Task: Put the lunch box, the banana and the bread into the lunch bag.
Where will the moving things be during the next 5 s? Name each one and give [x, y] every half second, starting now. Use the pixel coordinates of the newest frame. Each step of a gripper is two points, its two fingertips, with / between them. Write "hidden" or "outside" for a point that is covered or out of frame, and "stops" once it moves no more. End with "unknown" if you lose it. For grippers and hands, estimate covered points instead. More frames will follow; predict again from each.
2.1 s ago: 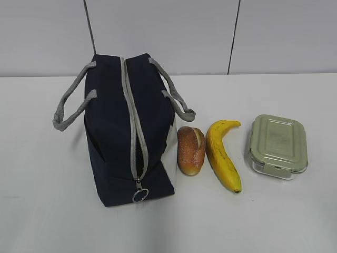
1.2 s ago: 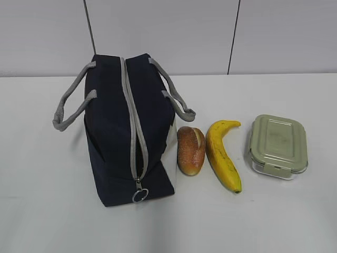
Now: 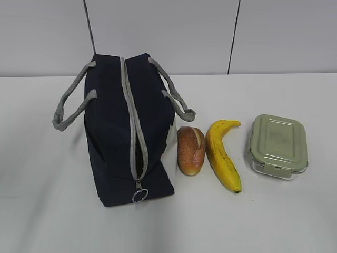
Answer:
navy lunch bag: [130, 129] [130, 129] [130, 129] [130, 130] [130, 129] [125, 129] [125, 124] stops
robot's left gripper: outside [13, 77]/[26, 70] [72, 78]/[91, 69] [86, 86]/[105, 78] [97, 91]/[99, 90] [81, 97]/[81, 97] [88, 84]/[89, 84] [93, 86]/[93, 86] stops
robot's right gripper: outside outside outside outside outside outside outside outside outside [308, 137]/[330, 149] [310, 139]/[330, 152]

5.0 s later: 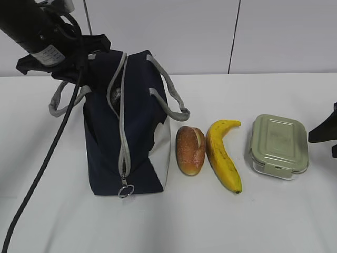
green-lidded lunch box: [278, 147] [278, 147] [274, 146] [271, 145] [268, 133] [265, 114] [224, 65] [170, 32] [150, 48] [149, 76] [153, 95]
robot's right gripper: [309, 139]/[329, 151] [298, 142]/[319, 157] [287, 139]/[306, 157] [276, 138]/[289, 155] [276, 140]/[285, 152] [275, 119]/[282, 131] [244, 63]/[250, 77] [175, 15]/[182, 31] [157, 26]/[167, 41] [161, 73]/[172, 83] [158, 87]/[172, 95]

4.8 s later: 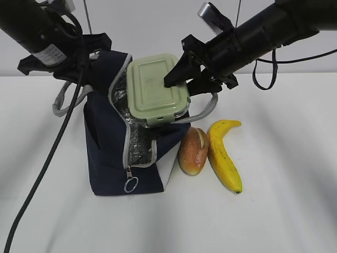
green-lidded lunch box: [158, 90] [142, 106] [134, 116] hidden [122, 127] [121, 127] stops
robot's left gripper: [97, 85]/[97, 85] [99, 84]/[100, 84] [100, 84]/[100, 84] [100, 84]/[100, 84] [101, 84]/[101, 84] [100, 85]/[100, 85] [85, 95]/[85, 95] stops
robot's right gripper: [166, 84]/[179, 92] [147, 100]/[161, 108] [139, 112]/[153, 119] [135, 114]/[151, 124] [134, 96]/[156, 110] [176, 45]/[195, 57] [207, 74]/[229, 78] [212, 127]/[235, 129] [214, 150]/[231, 149] [211, 150]/[229, 150] [210, 150]/[228, 150]

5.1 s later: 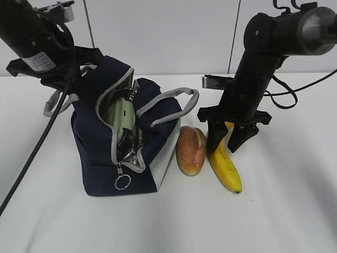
yellow banana: [221, 155] [221, 155] [224, 138] [221, 83] [186, 58] [143, 98] [125, 123] [117, 127] [114, 126] [113, 125] [112, 124]
robot's right gripper: [210, 150]/[228, 150] [210, 155]/[226, 155] [210, 149]/[222, 148] [223, 81]/[235, 80] [169, 54]/[181, 59] [130, 95]/[143, 99] [115, 121]/[128, 124] [104, 122]/[117, 127] [105, 118]/[117, 122] [101, 115]/[121, 122] [136, 81]/[153, 91]

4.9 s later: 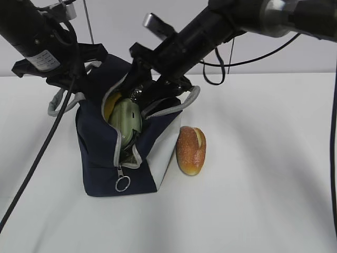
brown bread roll: [191, 151] [191, 151] [191, 151] [191, 151] [191, 151] [191, 151] [190, 151] [196, 139] [220, 94] [197, 85] [152, 94]
robot's right gripper: [123, 91]/[141, 101] [173, 62]/[193, 68] [201, 91]/[223, 95] [218, 133]/[240, 135] [206, 140]/[229, 144] [186, 140]/[213, 146] [178, 142]/[201, 146] [185, 145]/[203, 148] [231, 91]/[251, 94] [164, 59]/[182, 70] [128, 88]/[146, 100]

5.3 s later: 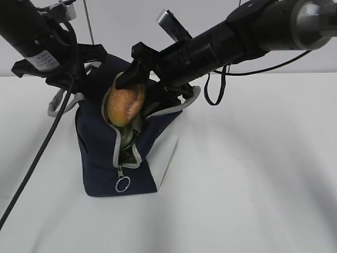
green-lidded lunch box: [125, 129] [126, 130] [126, 130] [126, 130] [126, 130] [126, 130] [127, 130] [130, 131] [135, 131] [134, 130] [134, 129]
brown bread roll: [126, 99] [122, 115] [121, 119] [122, 119] [122, 119] [122, 119] [123, 119] [125, 121] [127, 123] stops
robot's left gripper: [90, 95]/[90, 95] [90, 95]/[90, 95] [90, 95]/[90, 95] [91, 95]/[91, 95] [91, 94]/[91, 94] [91, 94]/[91, 94] [91, 94]/[92, 94] [92, 94]/[92, 94] [92, 94]/[92, 94] [92, 94]/[93, 94] [98, 93]/[99, 93]
robot's right gripper: [118, 86]/[137, 98] [121, 81]/[146, 94] [157, 93]/[181, 93] [149, 111]/[172, 103] [146, 108]/[167, 98] [138, 110]/[156, 97] [140, 123]/[157, 110] [157, 123]/[163, 117] [165, 119]/[165, 118] [158, 91]/[163, 89] [161, 89]/[161, 89]

